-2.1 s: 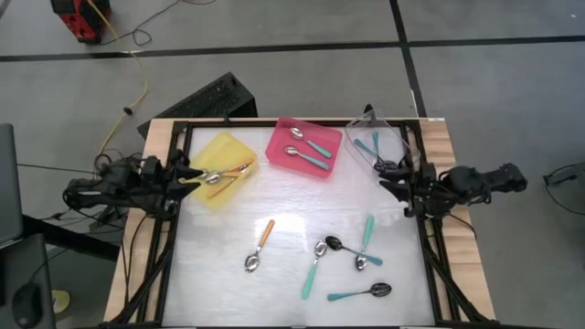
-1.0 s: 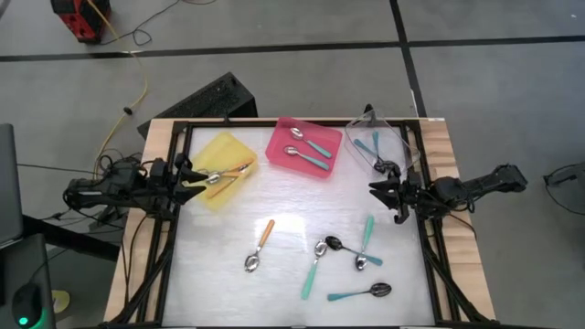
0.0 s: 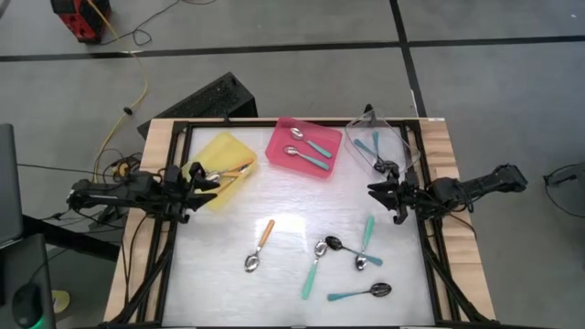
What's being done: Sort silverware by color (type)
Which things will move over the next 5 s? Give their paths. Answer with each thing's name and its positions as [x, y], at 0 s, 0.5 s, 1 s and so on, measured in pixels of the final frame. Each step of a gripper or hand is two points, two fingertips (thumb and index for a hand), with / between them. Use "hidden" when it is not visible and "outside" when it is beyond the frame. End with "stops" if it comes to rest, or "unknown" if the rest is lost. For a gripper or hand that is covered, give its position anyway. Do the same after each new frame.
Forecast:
robot's right gripper: [368, 192]/[367, 186] [367, 192]/[367, 187] [368, 191]/[367, 186] [372, 181]/[372, 174] [357, 186]/[360, 172] [338, 213]/[341, 198] [330, 245]/[333, 230] [335, 248]/[340, 233] [347, 255]/[351, 240] stops

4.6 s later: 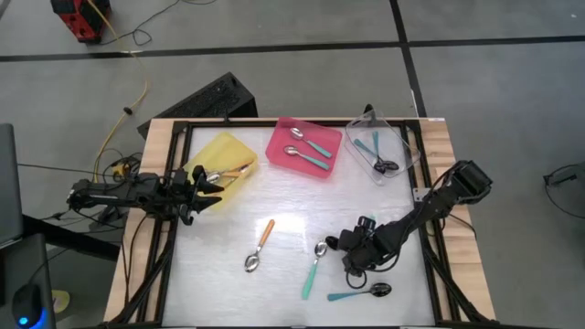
black spoon with blue handle: [352, 250] [352, 250] [353, 246] [351, 249] [349, 237] [346, 201] [356, 168] [371, 149] [381, 150] [382, 153] [380, 155]
passer-by's left hand: outside outside outside outside outside outside outside outside [538, 13]/[537, 20] [501, 18]/[501, 24] [478, 23]/[480, 29]
robot's right gripper: [347, 254]/[351, 239] [347, 254]/[350, 245] [349, 249]/[349, 247] [346, 246]/[346, 245] [341, 233]/[342, 232] [336, 199]/[336, 198] [344, 162]/[344, 161] [363, 134]/[364, 133] [381, 144]/[382, 143] [384, 143]/[385, 143] [380, 147]/[381, 146]

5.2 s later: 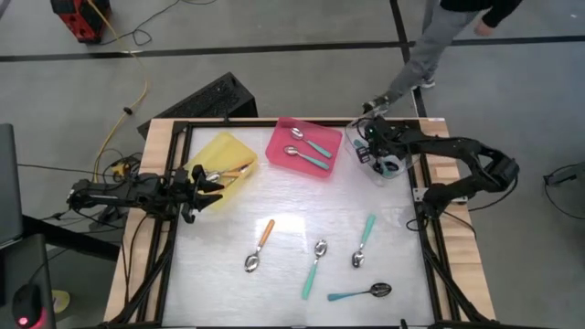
passer-by's left hand: [475, 28]/[477, 34] [445, 25]/[445, 34] [472, 20]/[471, 28] [454, 24]/[456, 29] outside outside outside outside outside outside outside
robot's right gripper: [376, 149]/[378, 148] [378, 148]/[380, 148] [375, 150]/[381, 147] [372, 135]/[378, 133] [367, 152]/[368, 147] [366, 197]/[364, 189] [347, 208]/[346, 200] [332, 235]/[331, 228] [322, 243]/[323, 235] [296, 248]/[296, 238] [282, 251]/[282, 242]

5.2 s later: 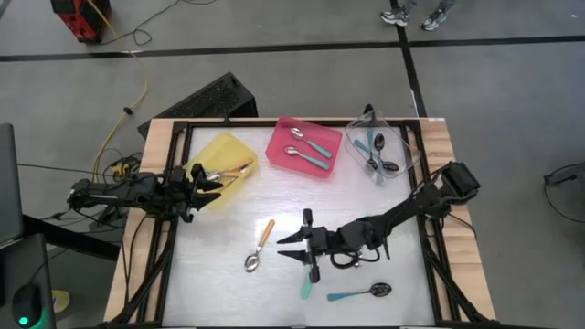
robot's right gripper: [278, 253]/[278, 243] [277, 251]/[276, 242] [277, 251]/[276, 241] [277, 251]/[276, 241] [277, 251]/[276, 241] [277, 253]/[276, 241] [279, 253]/[279, 241] [306, 258]/[305, 243] [330, 252]/[333, 239] [350, 236]/[357, 228] [361, 234]/[371, 230]

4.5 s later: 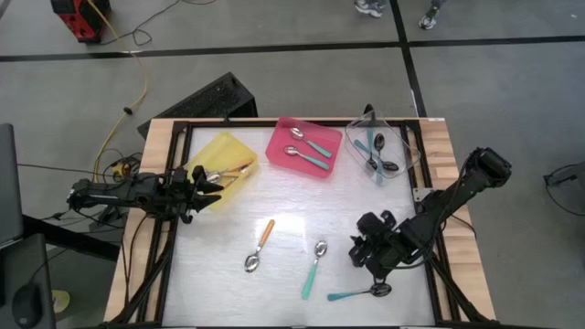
silver spoon with green handle: hidden [364, 241] hidden hidden hidden hidden [362, 241] [351, 236] [338, 228] [322, 210] [308, 191]
robot's right gripper: [350, 236]/[357, 228] [361, 234]/[371, 230] [366, 228]/[375, 226] [365, 229]/[377, 226] [362, 231]/[374, 229] [364, 232]/[370, 231] [364, 232]/[368, 231] [353, 229]/[357, 228] [339, 219]/[343, 216] [317, 205]/[320, 202] [298, 187]/[300, 183]

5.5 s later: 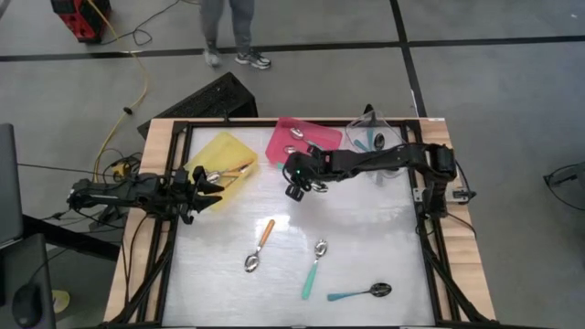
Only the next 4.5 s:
silver spoon with green handle: [303, 178] [295, 160] [295, 143] [297, 134] [301, 136] [305, 139] [304, 141] stops
robot's right gripper: [291, 176]/[293, 172] [285, 159]/[286, 156] [285, 137]/[286, 133] [285, 130]/[286, 127] [293, 134]/[294, 131] [294, 136]/[295, 134] [296, 136]/[297, 133] [290, 138]/[291, 136] [294, 139]/[295, 137] [294, 137]/[298, 133]

